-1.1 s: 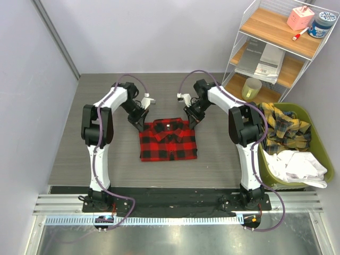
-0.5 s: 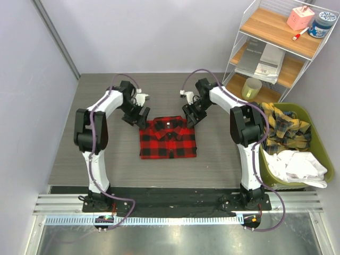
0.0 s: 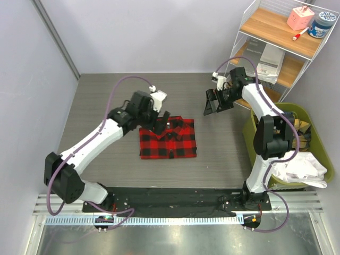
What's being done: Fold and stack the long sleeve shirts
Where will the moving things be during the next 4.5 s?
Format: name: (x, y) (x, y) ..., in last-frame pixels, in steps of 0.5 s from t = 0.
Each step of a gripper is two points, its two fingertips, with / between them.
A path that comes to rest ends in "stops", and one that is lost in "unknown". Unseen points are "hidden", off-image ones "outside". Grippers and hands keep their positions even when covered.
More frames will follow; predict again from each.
red and black plaid shirt: (168, 138) (162, 137) (133, 129) (107, 120) (101, 117) (101, 117) (100, 108) (97, 94) (97, 91) (97, 91)
robot's left gripper: (150, 119)/(165, 129) (163, 136)/(178, 143) (128, 128)/(143, 133) (94, 118)/(107, 124) (89, 109)/(105, 115) (93, 138)/(109, 141) (93, 127)/(109, 128) (94, 109)/(109, 108) (92, 101)/(108, 102) (112, 108)/(130, 113)
robot's right gripper: (204, 115)/(216, 112) (206, 126)/(218, 123) (209, 118)/(221, 115) (208, 116)/(220, 114) (208, 115)/(220, 113) (208, 115)/(220, 113) (209, 115)/(221, 113) (209, 114)/(221, 111) (208, 110)/(221, 107) (218, 120)/(232, 116)

